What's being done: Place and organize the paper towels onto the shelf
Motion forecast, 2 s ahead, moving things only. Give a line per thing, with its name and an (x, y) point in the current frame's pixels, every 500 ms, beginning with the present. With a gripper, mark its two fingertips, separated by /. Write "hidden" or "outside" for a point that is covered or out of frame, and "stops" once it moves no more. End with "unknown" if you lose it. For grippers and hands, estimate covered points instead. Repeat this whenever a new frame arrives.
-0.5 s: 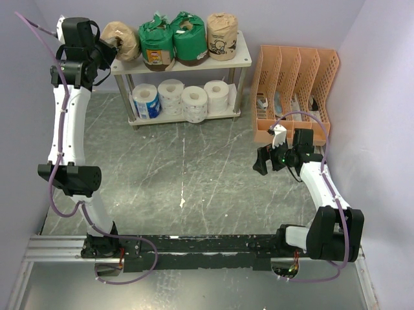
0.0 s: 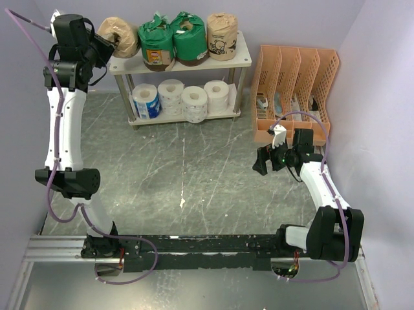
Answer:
brown paper-wrapped roll: (118, 37) (118, 42) (120, 48) (123, 44) (125, 40)
robot's left gripper: (113, 49)/(117, 43) (112, 54)/(115, 49) (114, 61)/(118, 55) (106, 55)/(119, 33) (96, 47)/(113, 30)

